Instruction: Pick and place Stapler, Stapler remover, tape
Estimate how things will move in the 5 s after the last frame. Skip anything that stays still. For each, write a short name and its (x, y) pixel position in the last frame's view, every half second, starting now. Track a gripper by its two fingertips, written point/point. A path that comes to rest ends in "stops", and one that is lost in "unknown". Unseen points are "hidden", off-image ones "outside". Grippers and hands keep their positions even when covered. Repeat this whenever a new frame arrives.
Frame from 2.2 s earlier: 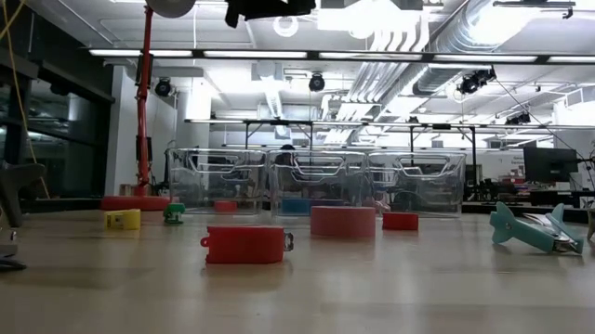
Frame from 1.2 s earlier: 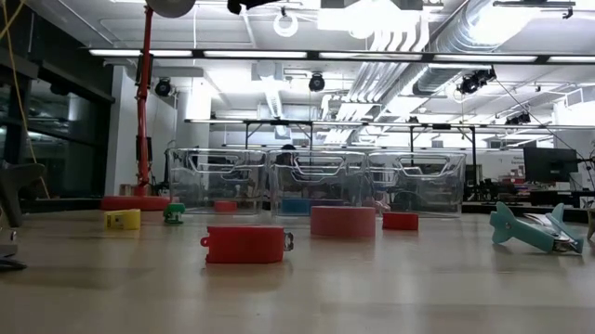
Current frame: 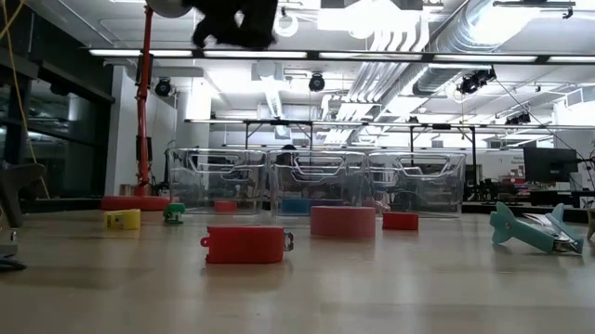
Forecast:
black stapler: (246, 38) (210, 133) (212, 162) (214, 185) (215, 199) stops
small coral-red stapler: (225, 206) (225, 206) (225, 206) (225, 206) (235, 207) stops
robot's left gripper: (261, 50)/(272, 43) (209, 143)/(223, 139) (210, 180)/(224, 175) (207, 183)/(225, 177) (204, 182)/(233, 173) (200, 133)/(218, 124) (206, 118)/(191, 111) (198, 164)/(170, 157) (192, 207)/(159, 201) (188, 222)/(155, 219) (178, 226)/(162, 225)
robot's right gripper: outside (338, 8)/(344, 15) (344, 17)/(350, 24) (346, 19)/(351, 26) (350, 23)/(355, 30) (357, 28)/(362, 36) stops

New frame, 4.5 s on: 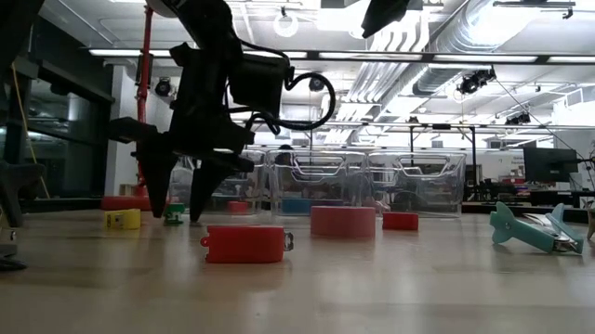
green mini stapler: (174, 213) (185, 213) (182, 175) (201, 163) (219, 150) (219, 172) (217, 195) (216, 204) stops
robot's left gripper: (188, 222)/(155, 219) (178, 226)/(162, 225) (184, 184)/(175, 183) (231, 123)/(228, 124) (225, 144)/(230, 144) (219, 180)/(225, 180) (216, 195)/(222, 195) (214, 196)/(224, 196) (208, 163)/(219, 163) (176, 111)/(191, 108) (144, 110)/(167, 108)

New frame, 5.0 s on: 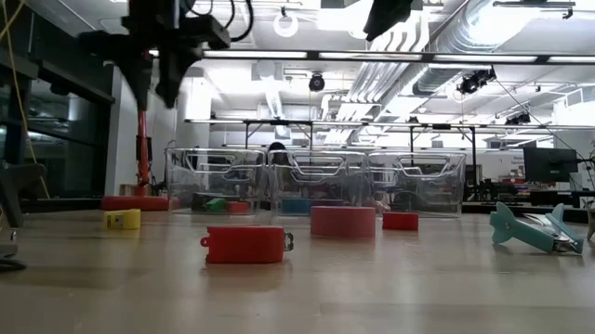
yellow mini stapler: (123, 219) (123, 219) (125, 219) (118, 219) (113, 219) (179, 155) (213, 128) (218, 163) (230, 183) stops
robot's left gripper: (144, 110)/(167, 108) (118, 174)/(152, 168) (112, 215)/(147, 211) (107, 227)/(139, 225) (114, 227)/(126, 226) (181, 158)/(189, 156) (213, 132)/(219, 131) (219, 167)/(224, 166) (231, 184)/(235, 183) (236, 183)/(240, 183) (230, 184)/(235, 184)

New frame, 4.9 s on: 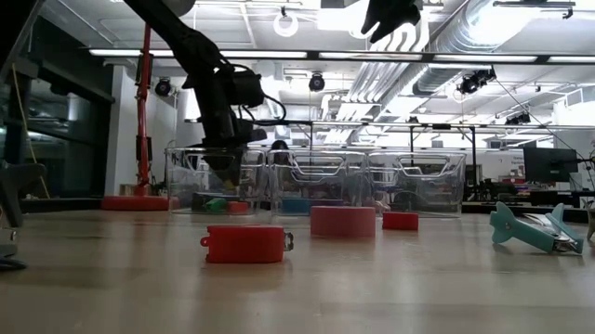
yellow mini stapler: (230, 185) (230, 185) (230, 189) (229, 202) stops
robot's left gripper: (231, 184)/(235, 184) (231, 184)/(236, 184) (228, 185)/(239, 184) (235, 153)/(247, 151) (217, 122)/(230, 120) (198, 108)/(208, 109) (171, 110)/(178, 109) (163, 115)/(169, 110) (165, 120)/(172, 114) stops
robot's right gripper: (362, 33)/(370, 42) (362, 33)/(371, 42) (367, 36)/(375, 45) (365, 28)/(370, 40) (367, 16)/(367, 33) (365, 43)/(366, 65) (391, 126)/(394, 140) (406, 192)/(406, 194) (421, 207)/(416, 204) (431, 235)/(427, 228) (414, 230)/(417, 224)

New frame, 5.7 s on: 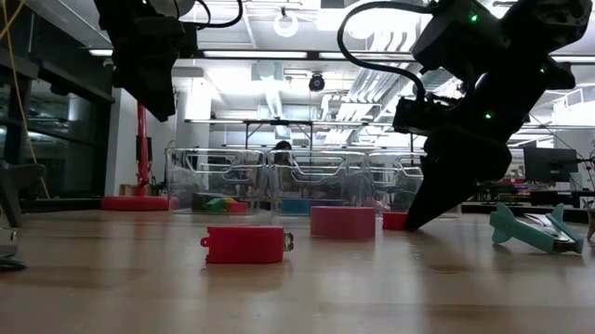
red mini stapler: (400, 221) (400, 221) (400, 221) (396, 207) (365, 125) (302, 29) (288, 6) (283, 3) (281, 3) (278, 2) (273, 14)
robot's left gripper: (166, 120)/(172, 115) (166, 120)/(172, 115) (166, 120)/(172, 115) (165, 120)/(172, 114) (214, 92)/(218, 80) (254, 40)/(252, 20) (267, 16)/outside (271, 8)/outside (273, 3)/outside (272, 7)/outside outside
robot's right gripper: (407, 237)/(409, 232) (407, 240)/(410, 235) (410, 240)/(411, 238) (417, 229)/(416, 230) (365, 120)/(364, 124) (300, 12)/(300, 18) outside/(291, 5) outside outside stops

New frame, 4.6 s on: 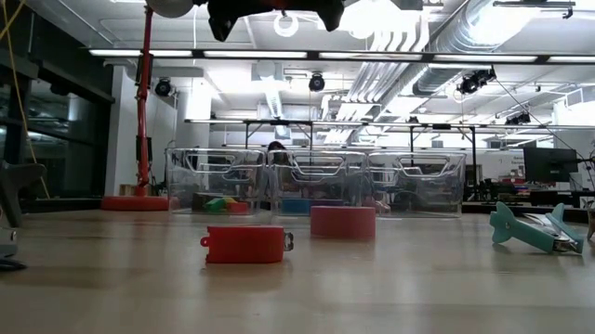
red mini stapler: (278, 2) (272, 17) (266, 32) (249, 74) (227, 145) (221, 173) (223, 195) (224, 209) stops
robot's left gripper: (272, 6)/outside outside (270, 9)/(269, 3) (244, 74)/(246, 72) (224, 146)/(228, 145) (218, 171)/(223, 170) (214, 168)/(229, 164) (166, 128)/(176, 122) (92, 92)/(101, 79) outside outside
robot's right gripper: outside outside outside/(278, 8) (303, 16)/(307, 34) (316, 40)/(322, 56) (326, 50)/(332, 65) (333, 61)/(338, 74) (344, 72)/(346, 82) (346, 80)/(345, 87) (350, 81)/(344, 88) (354, 83)/(347, 91)

